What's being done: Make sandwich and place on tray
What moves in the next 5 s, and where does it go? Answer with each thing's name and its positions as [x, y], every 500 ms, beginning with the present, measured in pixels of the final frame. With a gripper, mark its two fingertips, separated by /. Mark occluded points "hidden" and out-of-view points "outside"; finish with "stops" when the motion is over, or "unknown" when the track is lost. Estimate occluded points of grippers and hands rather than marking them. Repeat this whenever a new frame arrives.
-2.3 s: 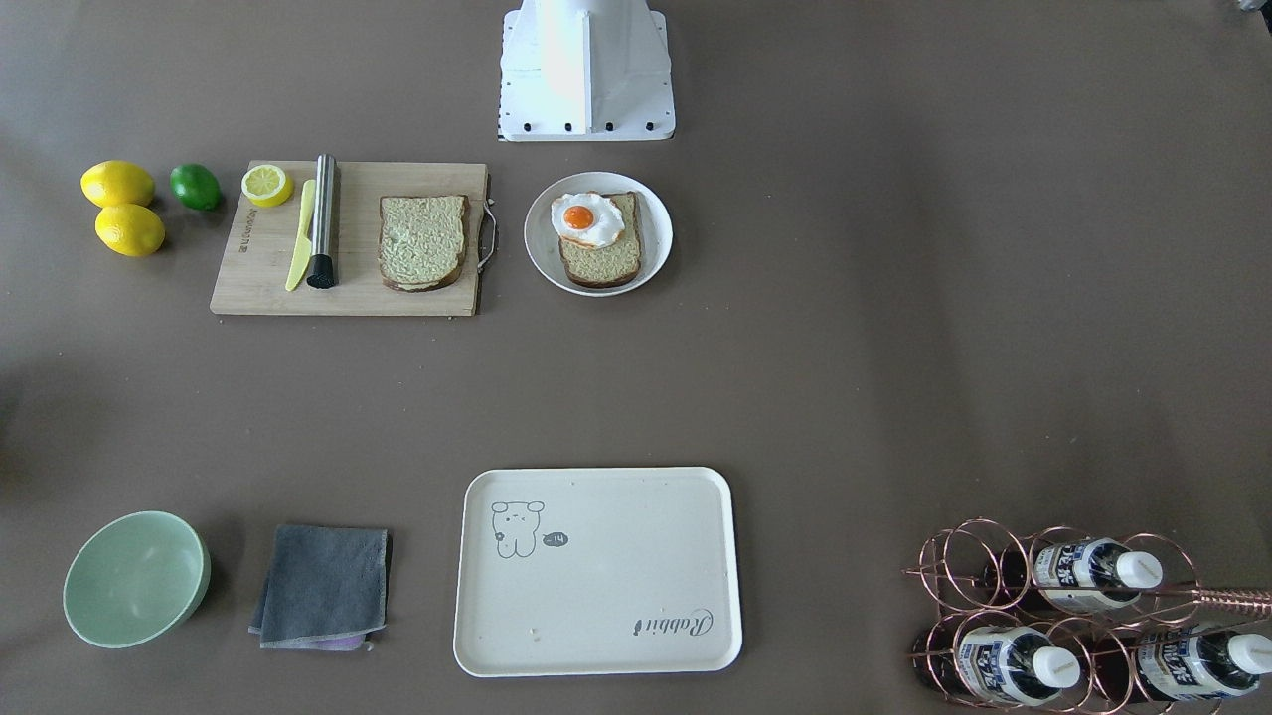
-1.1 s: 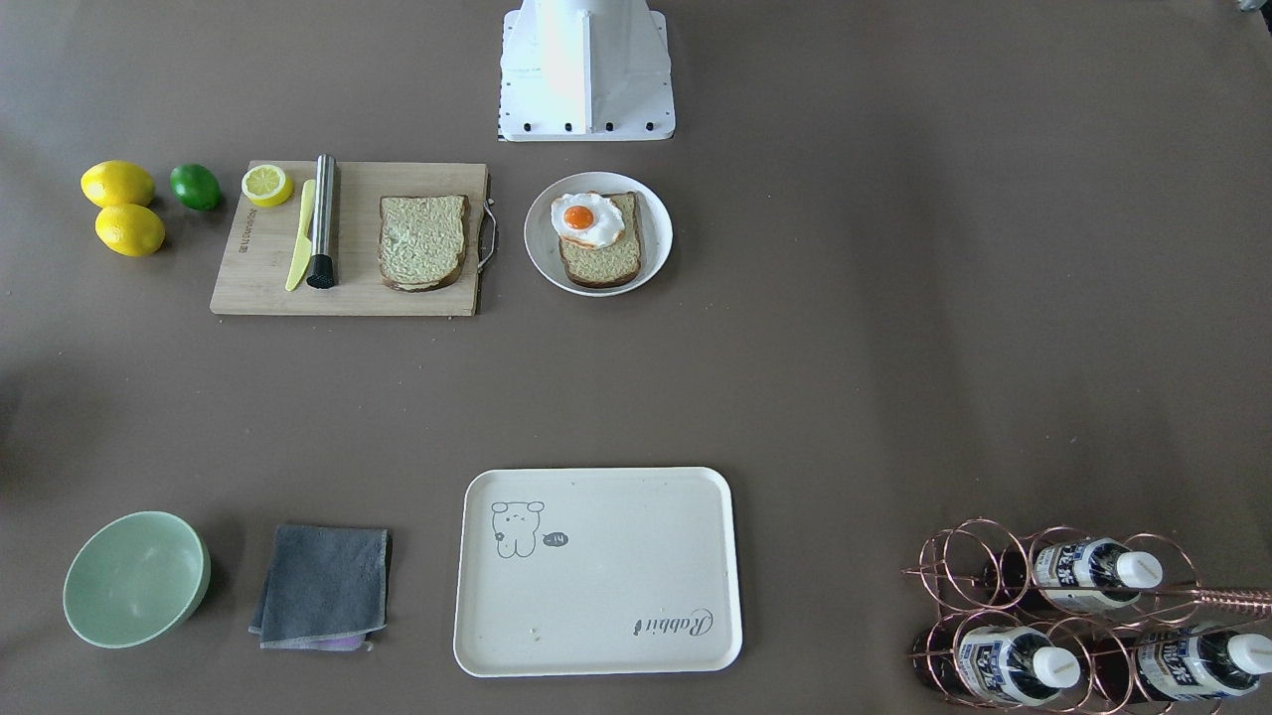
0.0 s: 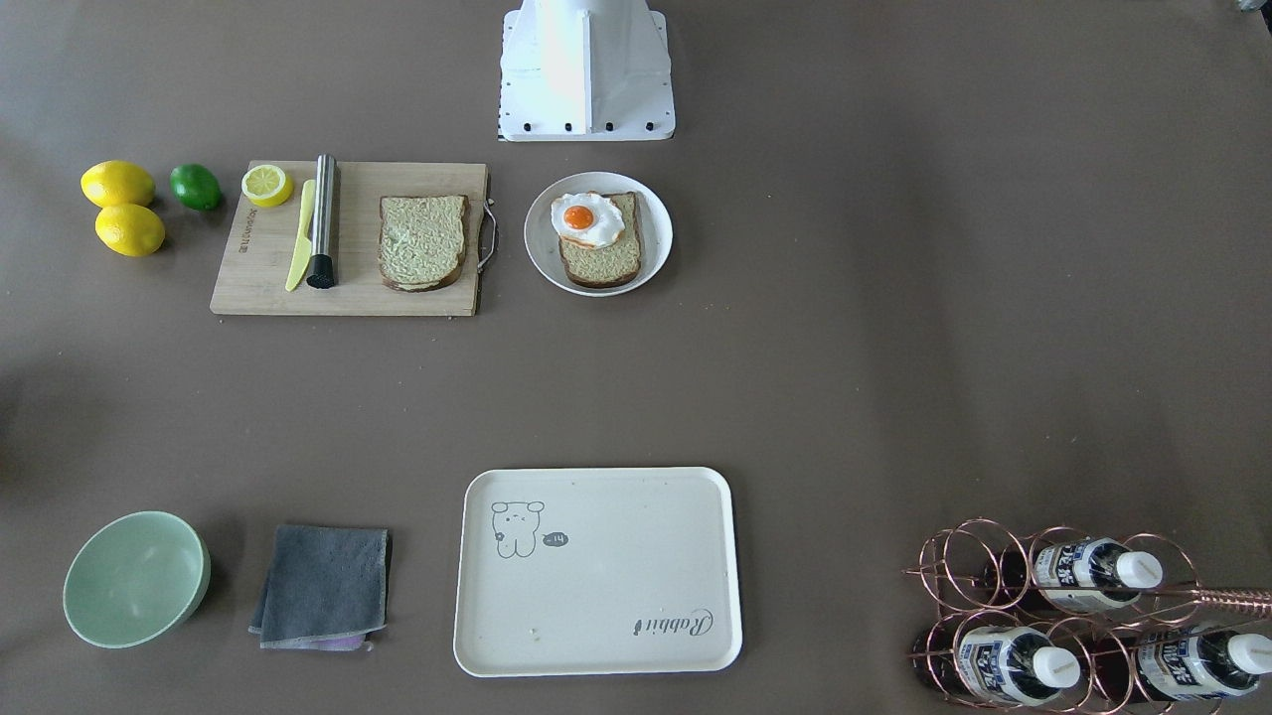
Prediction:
robot's left gripper: outside outside outside outside outside outside/[1219, 245] [1129, 326]/[1047, 296] [898, 315]/[828, 293] [787, 297]/[719, 277] [774, 294]/[706, 272] [772, 293]/[704, 271]
robot's right gripper: outside outside outside outside outside outside [4, 269]/outside [177, 287]/[108, 289] [327, 243]/[265, 243] [390, 210]/[329, 216] [406, 206]/[359, 212]

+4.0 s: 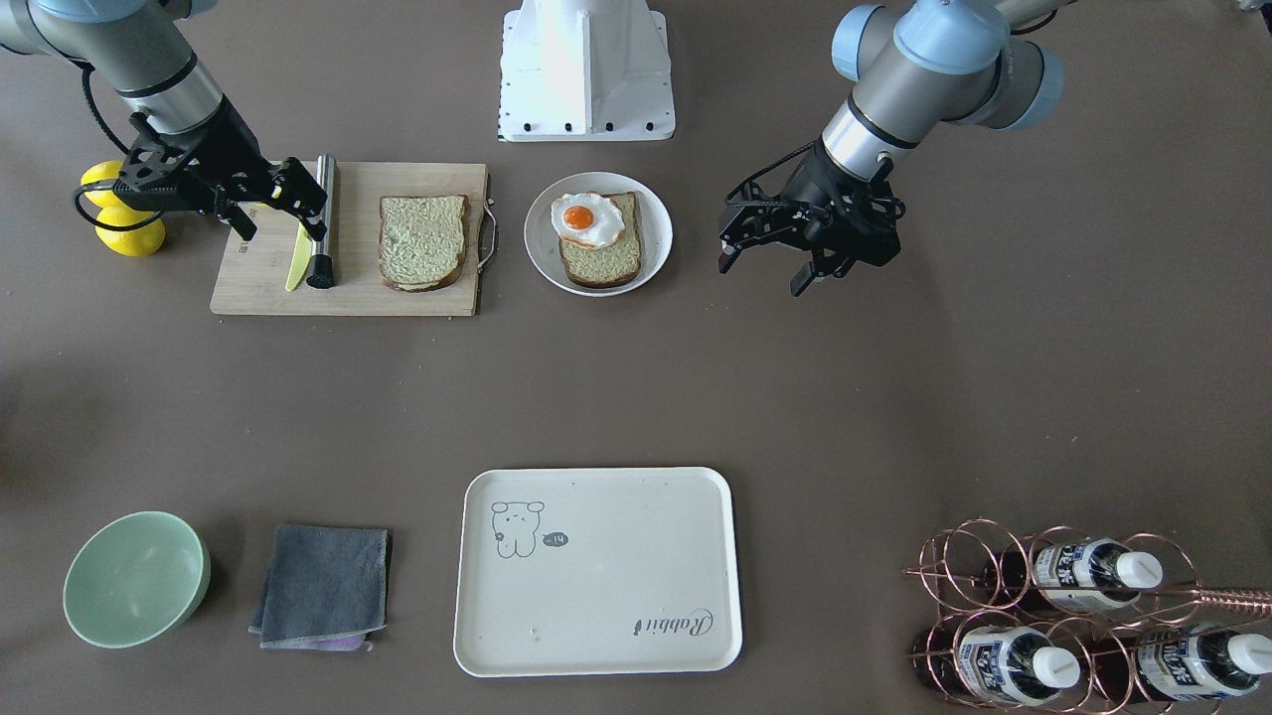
plain bread slice: [423, 240] [423, 240] [423, 240] [424, 241] [427, 242] [439, 240] [463, 235] [488, 229] [548, 228] [608, 228] [602, 228]
robot's right gripper: [330, 241]/[267, 242] [391, 210]/[330, 216] [406, 207]/[360, 213] [408, 216]/[373, 222] [412, 218]/[384, 222] [415, 217]/[411, 217] [416, 203]/[414, 204] [462, 192]/[460, 193] [545, 186]/[543, 187] [583, 196]/[580, 197] [586, 196]/[583, 197]

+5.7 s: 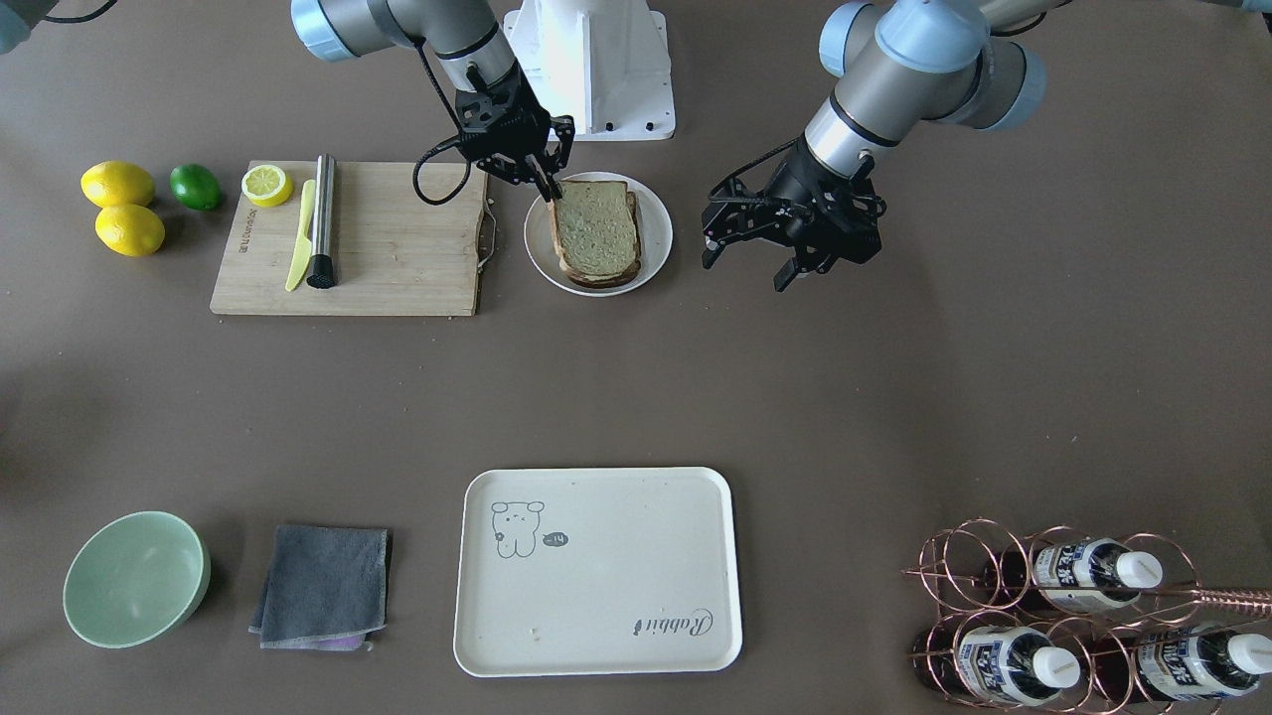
plain bread slice: [594, 228] [593, 231] [592, 232] [592, 232] [592, 232] [592, 232] [586, 241] [577, 253] [576, 359] [575, 476] [574, 546]
round white plate: [598, 234] [598, 234] [598, 234] [598, 234] [598, 234] [598, 234] [593, 243] [585, 255] [587, 358] [589, 471] [589, 540]
brown-crusted bread slice: [600, 238] [600, 238] [600, 238] [600, 238] [600, 238] [600, 238] [595, 248] [587, 261] [588, 365] [589, 479] [589, 548]
robot's left gripper: [769, 293]/[702, 272] [762, 289]/[695, 268] [753, 281]/[688, 266] [712, 250]/[652, 240] [698, 239]/[645, 231] [678, 240]/[649, 236] [662, 238]/[656, 237] [657, 256]/[655, 256] [673, 347]/[671, 347] [669, 468]/[667, 468] [693, 551]/[690, 551]
robot's right gripper: [566, 199]/[559, 201] [567, 188]/[518, 205] [465, 230]/[398, 243] [254, 285]/[169, 296] [86, 310]/outside [63, 312]/outside [59, 312]/outside [53, 309]/outside [49, 307]/outside [40, 306]/outside [29, 310]/outside

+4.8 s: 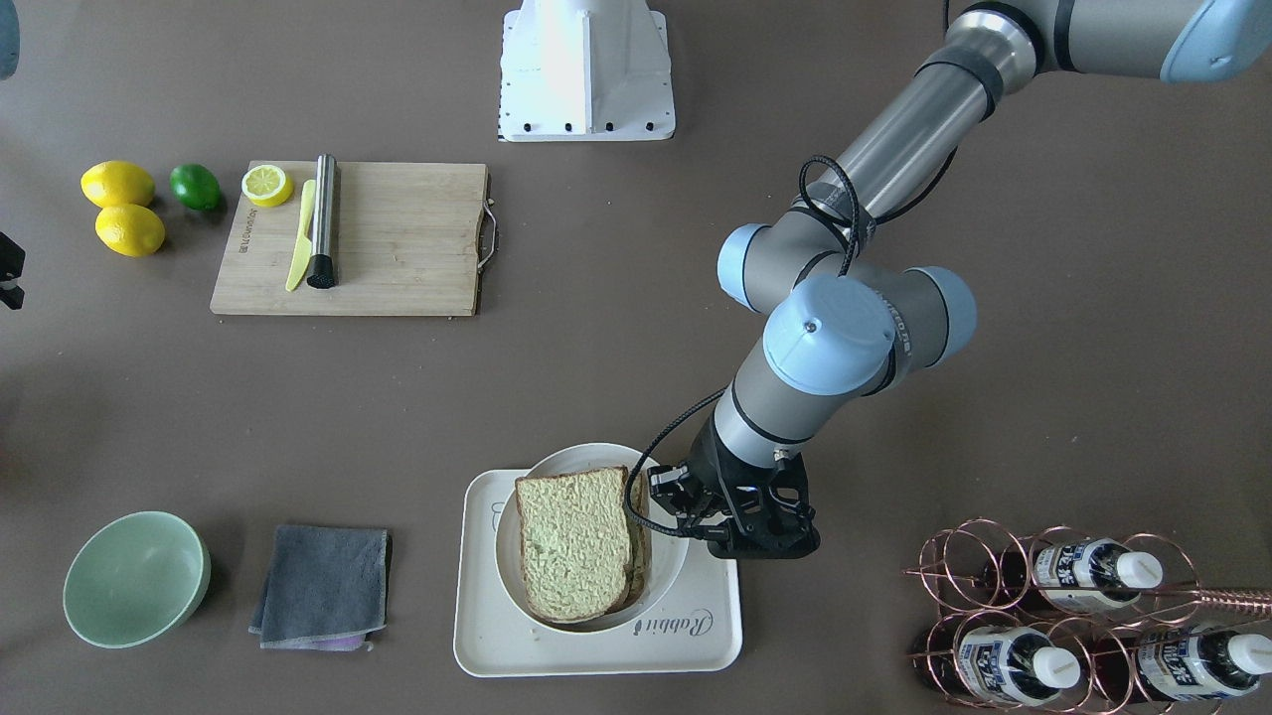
brown-crusted bread slice: [590, 544] [586, 554] [582, 563] stops
robot's left gripper: [681, 526]/[679, 526] [678, 555]/[675, 555] [678, 553]/[653, 550] [751, 515]/[672, 499] [837, 409]/[757, 388] [1019, 381]/[936, 357] [1248, 350]/[1159, 325] outside outside stops
robot's right gripper: [32, 308]/outside [26, 311]/outside [23, 313]/outside [16, 313]/outside outside outside outside outside outside outside outside

